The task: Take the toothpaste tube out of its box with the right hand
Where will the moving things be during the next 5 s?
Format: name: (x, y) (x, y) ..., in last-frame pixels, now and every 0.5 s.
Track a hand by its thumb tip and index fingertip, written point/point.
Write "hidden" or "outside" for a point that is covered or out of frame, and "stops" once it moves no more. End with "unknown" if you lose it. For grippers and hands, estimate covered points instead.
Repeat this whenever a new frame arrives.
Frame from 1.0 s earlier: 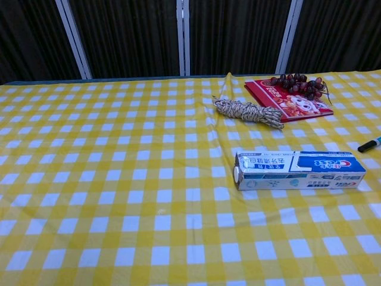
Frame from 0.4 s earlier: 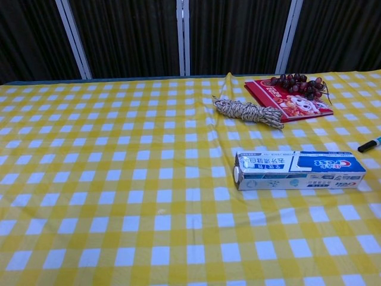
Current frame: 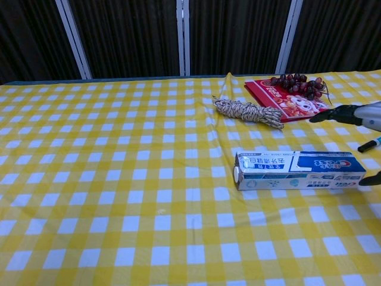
blue and white toothpaste box: (299, 170) (299, 170) (293, 164) (286, 114) (280, 52) (278, 2) (300, 1) (306, 2) (297, 16) (280, 94) (281, 157)
toothpaste tube with white cap: (287, 173) (287, 173) (281, 166) (274, 130) hidden hidden (278, 32) (207, 147) (183, 167) stops
five-fingered robot hand: (359, 184)/(310, 120) (320, 182)/(287, 142) (304, 171)/(286, 145) (302, 120)/(278, 93) (309, 61)/(272, 37) outside outside outside outside (307, 91)/(276, 60) (315, 122)/(264, 65)

